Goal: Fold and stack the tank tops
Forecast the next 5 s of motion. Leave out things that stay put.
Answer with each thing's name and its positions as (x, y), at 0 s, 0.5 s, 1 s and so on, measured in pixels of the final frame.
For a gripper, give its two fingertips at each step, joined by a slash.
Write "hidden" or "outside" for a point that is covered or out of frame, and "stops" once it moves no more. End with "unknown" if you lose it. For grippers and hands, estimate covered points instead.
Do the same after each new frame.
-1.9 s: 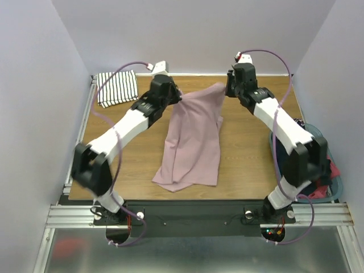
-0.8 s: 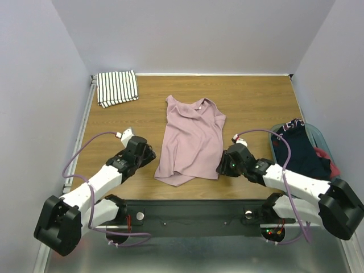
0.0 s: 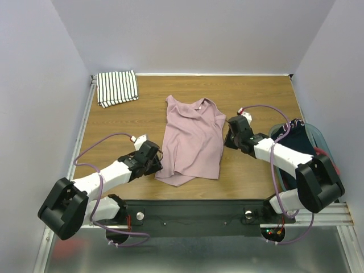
pink tank top: (191, 140) (191, 140) (191, 140) (191, 140) (192, 138) (191, 136) (191, 135) (191, 134) (191, 133) stops
robot's left gripper: (154, 169)/(161, 166) (154, 173)/(161, 170) (151, 178)/(158, 175) (158, 170)/(158, 170) (154, 153)/(154, 153) (154, 146)/(154, 146) (157, 137)/(157, 137) (157, 133)/(157, 133) (157, 131)/(157, 131) (158, 129)/(158, 129) (152, 135)/(152, 135)
robot's right gripper: (226, 141)/(226, 141) (224, 145)/(224, 145) (224, 150)/(224, 150) (221, 160)/(223, 160) (217, 160)/(223, 161) (215, 152)/(218, 153) (209, 175)/(216, 175) (204, 173)/(207, 174) (214, 159)/(214, 159) (217, 144)/(217, 144) (200, 148)/(208, 147)

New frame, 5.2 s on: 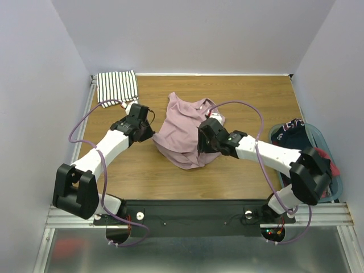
pink tank top: (190, 131) (190, 131) (190, 131) (190, 131) (190, 131) (190, 131) (192, 120) (193, 106) (188, 110) (184, 114) (186, 108)
robot's left gripper: (151, 135)/(151, 135) (151, 134)/(151, 134) (152, 134)/(152, 134) (152, 134)/(152, 134) (153, 134)/(153, 134) (153, 135)/(153, 135) (153, 135)/(153, 135) (138, 72)/(138, 72) (123, 62)/(123, 62) (129, 59)/(129, 59) (152, 25)/(152, 25)
robot's right gripper: (198, 147)/(207, 147) (203, 149)/(214, 151) (202, 148)/(210, 153) (201, 149)/(207, 155) (199, 148)/(203, 153) (200, 152)/(203, 155) (206, 149)/(206, 149) (234, 61)/(234, 61) (254, 58)/(254, 58) (233, 51)/(233, 51) (234, 34)/(234, 34)

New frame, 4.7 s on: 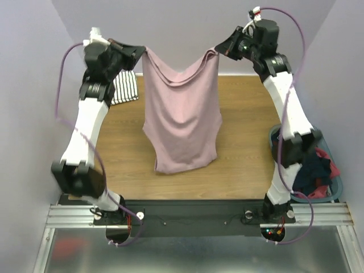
pink tank top: (182, 116) (188, 102) (194, 105) (198, 122) (199, 124) stops
robot's left gripper: (143, 48)/(143, 48) (148, 34)/(148, 34) (162, 149)/(162, 149) (157, 151)/(157, 151) (153, 154)/(153, 154) (148, 158)/(156, 148) (153, 113)/(163, 107) (156, 113)/(167, 110) (157, 113)/(166, 111) (157, 113)/(164, 111) (158, 113)/(163, 112)
robot's right gripper: (217, 46)/(217, 46) (240, 39)/(240, 39) (231, 151)/(231, 151) (238, 155)/(238, 155) (244, 154)/(244, 154) (243, 151)/(249, 156) (204, 150)/(211, 151) (156, 160)/(163, 158) (151, 163)/(157, 161) (146, 160)/(152, 158) (151, 163)/(156, 160)

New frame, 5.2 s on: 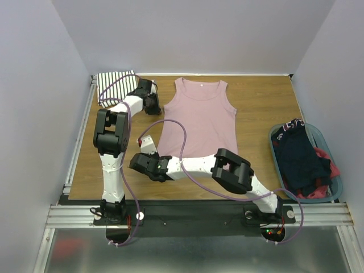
pink tank top: (199, 126) (202, 131) (206, 137) (204, 138) (196, 139) (185, 141) (190, 140) (192, 141) (193, 141) (189, 140) (185, 139)
robot's left gripper: (159, 113)/(162, 113) (152, 126)/(158, 123) (157, 139)/(166, 134) (161, 134)/(165, 131) (152, 132)/(153, 131) (146, 122)/(147, 121) (165, 119)/(165, 119) (172, 124)/(173, 123) (173, 125)/(174, 125) (174, 120)/(174, 120) (172, 120)/(175, 119)
robot's right gripper: (153, 162)/(154, 162) (171, 178)/(171, 178) (179, 190)/(179, 190) (178, 190)/(178, 190) (164, 193)/(164, 193) (152, 187)/(152, 187) (174, 184)/(174, 184) (186, 186)/(186, 186) (187, 187)/(187, 187) (166, 186)/(166, 186) (169, 188)/(174, 187)

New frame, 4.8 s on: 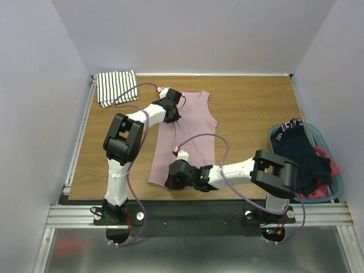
pink tank top: (185, 140) (185, 137) (185, 137) (185, 137) (185, 137) (185, 137) (185, 137) (189, 141) (192, 144) stops
robot's left gripper: (173, 120)/(174, 120) (169, 119)/(179, 116) (171, 110)/(182, 106) (195, 154)/(206, 153) (212, 169)/(223, 170) (215, 176)/(227, 178) (220, 179)/(221, 179) (221, 189)/(221, 189) (220, 192)/(220, 192) stops
robot's right gripper: (166, 186)/(167, 186) (169, 187)/(178, 187) (195, 144)/(205, 147) (213, 120)/(220, 122) (213, 122)/(216, 123) (215, 122)/(215, 122) (215, 122)/(215, 122) (224, 131)/(224, 131) (225, 132)/(227, 133) stops

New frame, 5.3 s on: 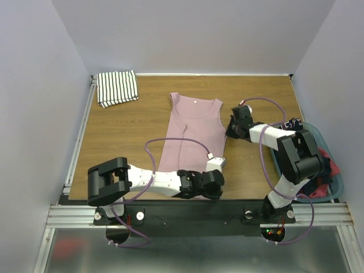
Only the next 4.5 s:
pink tank top: (193, 144) (192, 144) (189, 144) (188, 143) (187, 143) stops
robot's left gripper: (220, 194)/(220, 194) (213, 191)/(213, 191) (202, 188)/(202, 188) (191, 186)/(191, 186) (184, 187)/(184, 187) (182, 188)/(182, 188) (180, 189)/(180, 189) (177, 187)/(185, 187) (194, 177)/(198, 177) (201, 184)/(203, 184)
robot's right gripper: (228, 133)/(228, 133) (227, 130)/(227, 130) (215, 120)/(215, 120) (203, 121)/(203, 121) (198, 121)/(198, 121) (194, 122)/(194, 122) (192, 124)/(192, 124) (189, 120)/(194, 121) (203, 109)/(207, 110) (206, 114)/(208, 115)

